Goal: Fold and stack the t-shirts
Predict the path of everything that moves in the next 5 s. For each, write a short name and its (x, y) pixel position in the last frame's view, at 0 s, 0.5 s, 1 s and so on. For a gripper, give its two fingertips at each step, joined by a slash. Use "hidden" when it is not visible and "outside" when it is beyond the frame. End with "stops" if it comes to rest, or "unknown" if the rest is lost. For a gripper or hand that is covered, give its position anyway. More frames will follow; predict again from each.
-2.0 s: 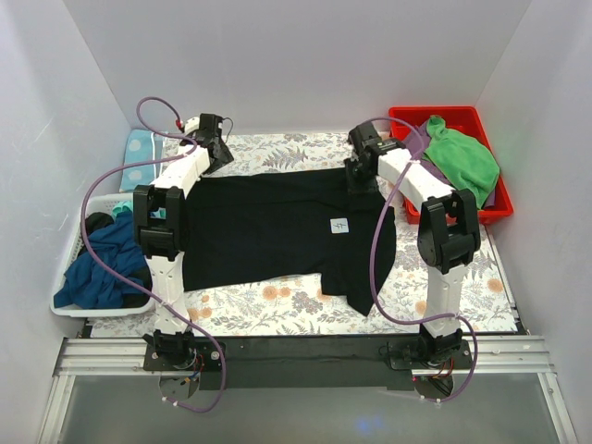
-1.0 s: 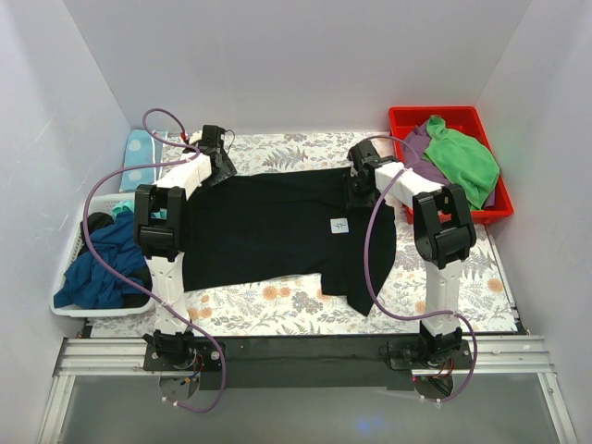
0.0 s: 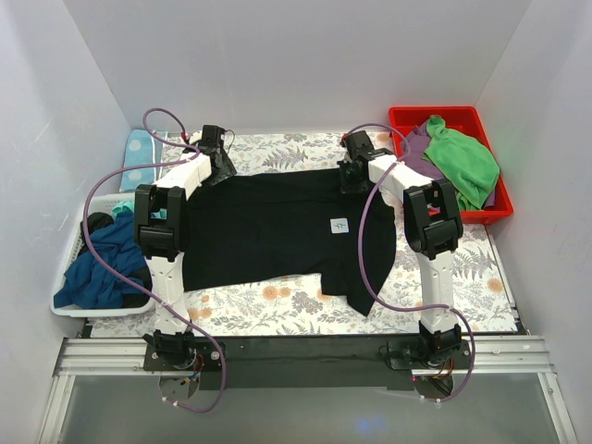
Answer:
black t-shirt: (291, 231) (291, 231) (291, 231) (291, 231) (291, 231) (291, 231) (292, 235) (292, 238) (293, 237) (296, 227) (299, 219)
robot's left gripper: (204, 189)/(227, 178) (204, 190)/(227, 178) (205, 194)/(227, 182) (205, 195)/(227, 184) (205, 195)/(227, 184) (205, 197)/(227, 186) (205, 199)/(227, 188) (202, 199)/(224, 188) (198, 201)/(219, 189) (199, 192)/(220, 180) (201, 181)/(223, 168)
robot's right gripper: (344, 195)/(344, 195) (347, 185)/(347, 185) (344, 201)/(348, 201) (341, 202)/(345, 202) (344, 199)/(344, 199) (348, 185)/(348, 185) (345, 221)/(345, 221) (348, 194)/(357, 194) (357, 184)/(362, 185) (369, 167)/(375, 168) (373, 150)/(380, 151)

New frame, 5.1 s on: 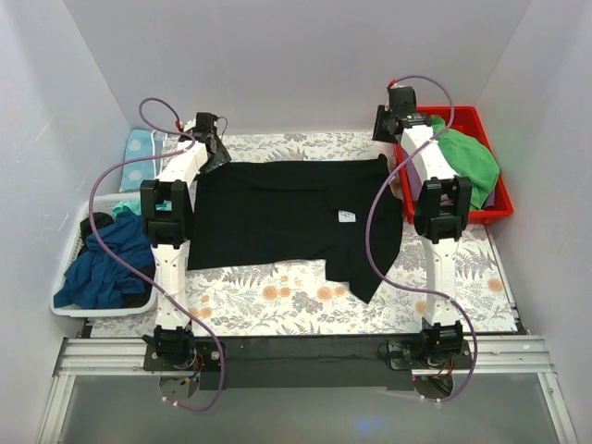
robot's left gripper: (199, 178)/(221, 165) (184, 212)/(211, 199) (177, 250)/(203, 239) (185, 262)/(205, 248) (190, 265)/(206, 250) (188, 284)/(204, 266) (191, 282)/(203, 269) (198, 271)/(200, 269) (201, 245)/(203, 243) stops
robot's right gripper: (376, 138)/(383, 139) (372, 138)/(380, 138) (360, 171)/(367, 171) (360, 171)/(366, 171) (361, 174)/(367, 174) (363, 175)/(369, 175) (364, 176)/(370, 176) (368, 180)/(373, 180) (367, 232)/(376, 231) (375, 278)/(388, 278) (366, 298)/(378, 298)

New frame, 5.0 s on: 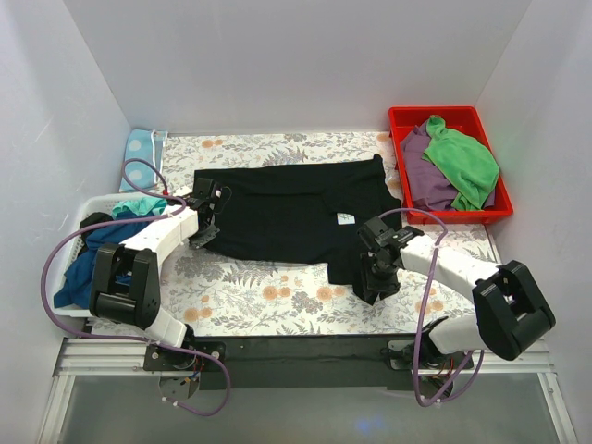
black t-shirt: (302, 219) (302, 218) (302, 216) (301, 214) (299, 211) (295, 206) (295, 204) (294, 201) (294, 201) (294, 201) (289, 208)
robot's left gripper: (200, 244)/(202, 243) (201, 242)/(203, 241) (193, 241)/(195, 240) (192, 257)/(194, 256) (195, 229)/(197, 227) (193, 217)/(194, 216) (199, 197)/(201, 196) (189, 193)/(208, 180) (189, 207)/(209, 193) (190, 228)/(210, 214) (185, 248)/(203, 233)
robot's right gripper: (366, 297)/(379, 297) (369, 295)/(370, 295) (390, 289)/(390, 289) (405, 269)/(405, 269) (408, 227)/(408, 227) (391, 200)/(391, 200) (387, 196)/(387, 196) (386, 176)/(390, 177) (376, 182)/(380, 182) (372, 190)/(375, 190) (367, 218)/(369, 218)

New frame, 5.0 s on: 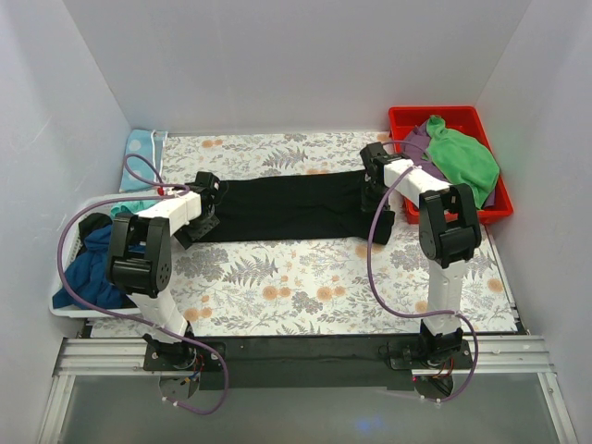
black t-shirt: (289, 208) (286, 207) (286, 205) (285, 202) (286, 202) (287, 201) (288, 198) (288, 198) (287, 198) (285, 194) (283, 191)
robot's left gripper: (185, 248)/(203, 233) (182, 249)/(201, 236) (182, 249)/(201, 236) (184, 246)/(204, 233) (188, 227)/(210, 213) (202, 235)/(225, 222) (202, 236)/(224, 223) (202, 228)/(225, 217) (211, 207)/(236, 196) (213, 212)/(238, 202) (215, 211)/(240, 201)
robot's right gripper: (368, 219)/(369, 219) (362, 199)/(363, 199) (349, 176)/(350, 176) (343, 150)/(345, 150) (367, 213)/(368, 213) (372, 216)/(373, 216) (388, 198)/(388, 198) (389, 184)/(390, 184) (355, 187)/(356, 186) (347, 172)/(350, 172) (337, 141)/(349, 140)

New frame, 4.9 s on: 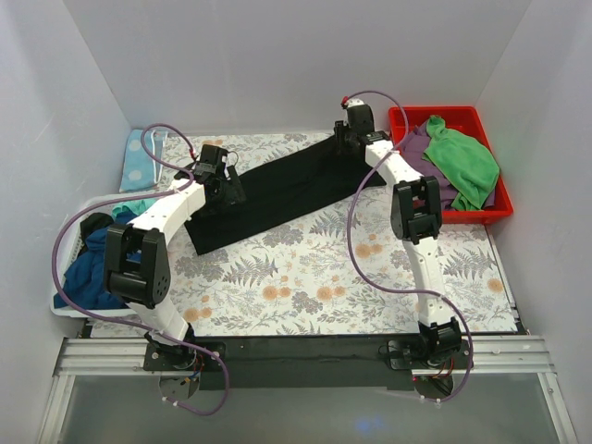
black t-shirt: (283, 191) (283, 191) (283, 191) (283, 191) (283, 191) (283, 191) (284, 191) (303, 212) (322, 240) (323, 244) (319, 244)
robot's left gripper: (215, 211)/(240, 202) (203, 207)/(228, 193) (186, 189)/(208, 173) (175, 186)/(196, 168) (170, 188)/(191, 169) (172, 192)/(192, 173) (172, 193)/(193, 173) (177, 193)/(197, 174) (237, 182)/(263, 171) (308, 193)/(333, 187) (300, 196)/(326, 191)
robot's right gripper: (338, 148)/(349, 146) (282, 131)/(298, 125) (261, 210)/(271, 203) (229, 244)/(237, 237) (219, 249)/(226, 242) (218, 240)/(226, 233) (225, 234)/(233, 227) (274, 263)/(280, 257) (335, 311)/(341, 305) stops

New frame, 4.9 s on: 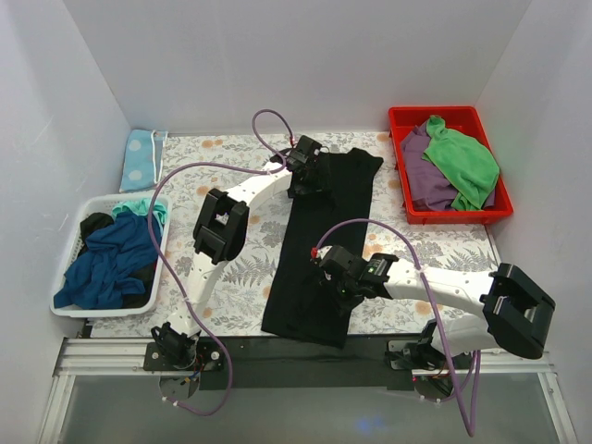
black t-shirt: (322, 244) (303, 239) (295, 232) (292, 226) stops
robot's left gripper: (303, 197)/(329, 191) (272, 193)/(298, 184) (253, 181)/(278, 172) (252, 177)/(277, 170) (246, 175)/(273, 168) (247, 251)/(276, 246) (239, 270)/(269, 266) (235, 273)/(266, 269) (235, 274)/(265, 269) (232, 262)/(264, 254) (237, 294)/(262, 285)
robot's right gripper: (334, 312)/(340, 307) (331, 307)/(337, 302) (324, 293)/(330, 288) (339, 291)/(345, 286) (326, 276)/(333, 272) (317, 287)/(323, 281) (320, 300)/(326, 294) (329, 305)/(335, 300) (344, 314)/(350, 309) (333, 300)/(341, 294) (326, 295)/(336, 288)

